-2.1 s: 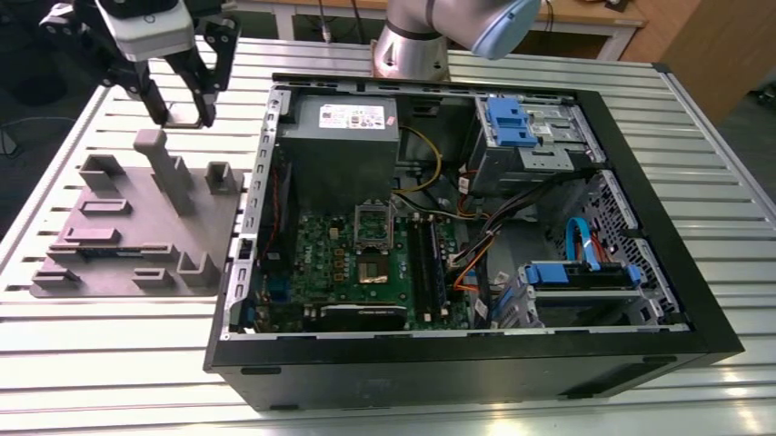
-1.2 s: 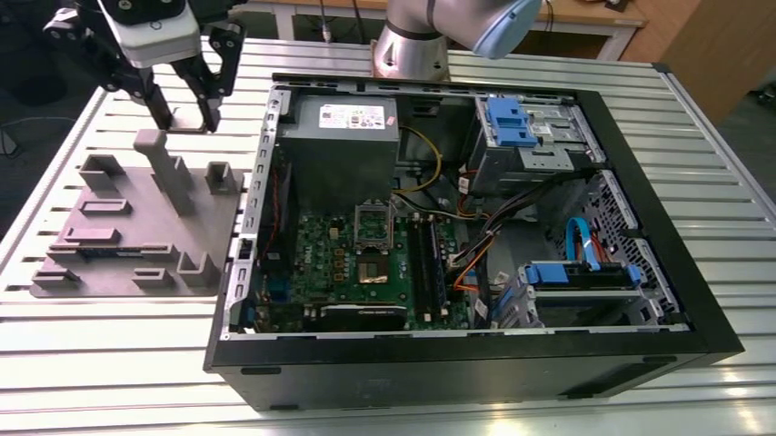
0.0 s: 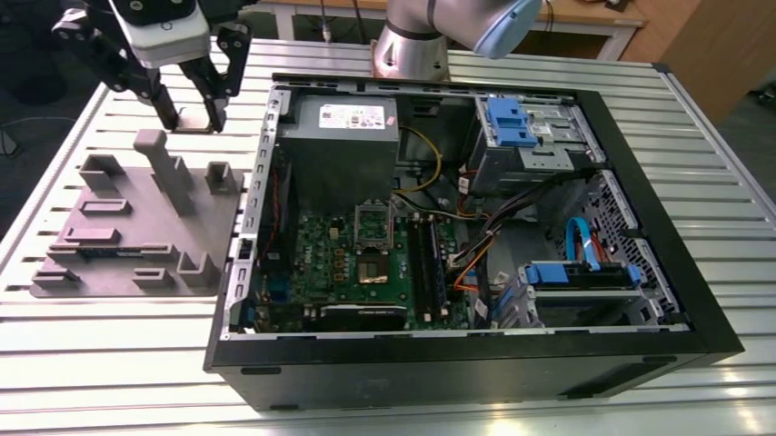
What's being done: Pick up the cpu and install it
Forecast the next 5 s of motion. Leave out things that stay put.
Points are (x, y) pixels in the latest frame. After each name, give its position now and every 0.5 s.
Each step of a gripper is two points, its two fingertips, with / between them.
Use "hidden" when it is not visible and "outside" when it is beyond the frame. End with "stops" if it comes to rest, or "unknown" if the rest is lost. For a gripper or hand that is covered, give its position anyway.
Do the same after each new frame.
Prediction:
square silver CPU chip: (194, 120) (195, 120) (196, 120) (197, 120) (198, 120) (200, 120) (202, 120) (204, 120) (206, 120) stops
gripper: (222, 134)/(181, 133) (223, 134)/(182, 133) (224, 134)/(183, 133) (225, 134)/(184, 133) (226, 134)/(185, 133) (229, 134)/(189, 133) (230, 134)/(190, 133) (232, 134)/(191, 133) (233, 134)/(193, 133) stops

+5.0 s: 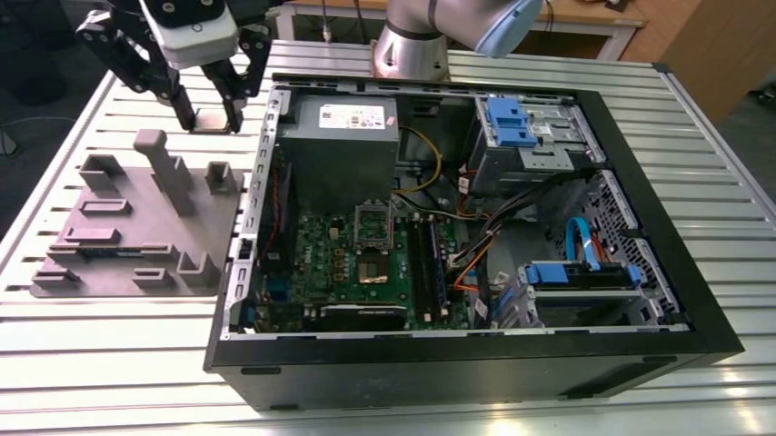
square silver CPU chip: (211, 121) (212, 121) (214, 121) (215, 121) (216, 121) (218, 121) (219, 121) (220, 121) (221, 121) (224, 121) (229, 121)
gripper: (239, 134)/(198, 133) (240, 134)/(200, 133) (241, 134)/(201, 133) (242, 134)/(202, 133) (244, 134)/(203, 133) (245, 134)/(204, 133) (246, 134)/(205, 133) (247, 134)/(206, 133) (248, 134)/(207, 133) (249, 134)/(208, 133) (259, 134)/(219, 133)

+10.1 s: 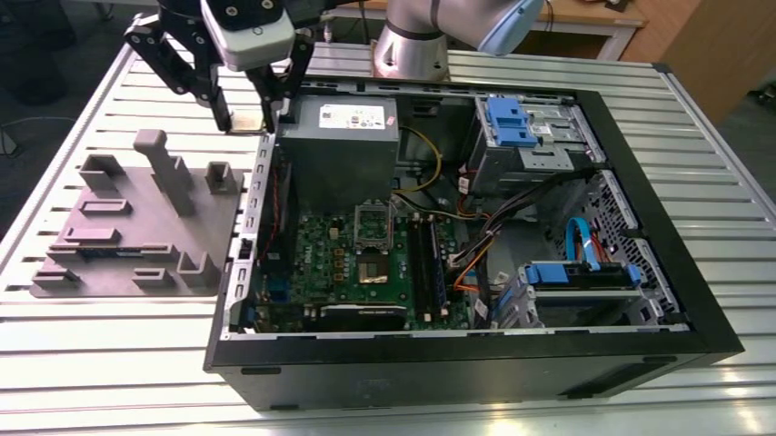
square silver CPU chip: (246, 122) (248, 122) (249, 122) (252, 122) (254, 122) (256, 122) (258, 122) (259, 122) (260, 122) stops
gripper: (273, 134)/(233, 133) (276, 134)/(235, 134) (276, 134)/(236, 134) (278, 134)/(238, 134) (280, 134)/(240, 134) (281, 134)/(241, 134) (284, 134)/(244, 134) (285, 134)/(245, 134) (286, 134)/(246, 134) stops

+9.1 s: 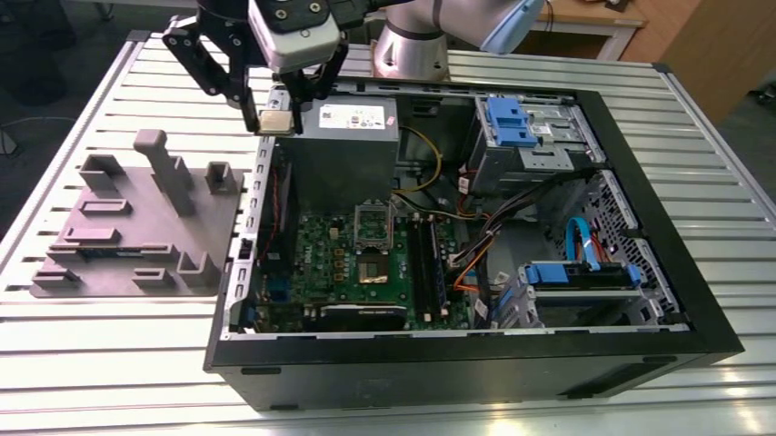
square silver CPU chip: (275, 122) (277, 122) (280, 122) (282, 122) (284, 122) (285, 122) (286, 122) (287, 122) (293, 122) stops
gripper: (300, 134)/(260, 134) (301, 134)/(262, 134) (303, 134)/(264, 134) (306, 134)/(266, 134) (308, 134)/(269, 134) (310, 134)/(271, 134) (311, 134)/(272, 134) (311, 134)/(272, 134) (317, 134)/(278, 134) (323, 134)/(283, 134) (323, 138)/(283, 137)

